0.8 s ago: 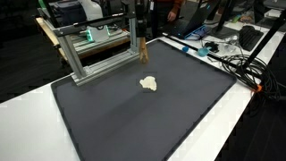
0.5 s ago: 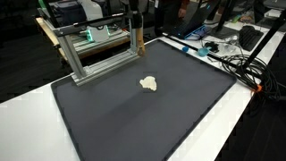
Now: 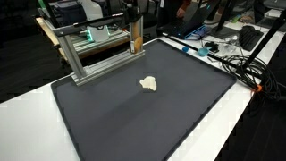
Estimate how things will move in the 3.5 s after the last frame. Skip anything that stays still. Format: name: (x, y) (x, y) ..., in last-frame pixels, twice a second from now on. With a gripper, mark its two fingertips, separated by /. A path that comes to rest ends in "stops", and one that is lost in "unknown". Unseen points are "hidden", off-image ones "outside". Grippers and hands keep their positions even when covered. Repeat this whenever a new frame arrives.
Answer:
wooden dough roller: (136, 37) (133, 24) (132, 25) (127, 30) (126, 29) (124, 28) stops
gripper: (131, 14)/(135, 11) outside outside (122, 7)/(130, 6) (120, 2)/(127, 1) (119, 4)/(126, 3) (117, 7)/(124, 6) (114, 9)/(125, 7)

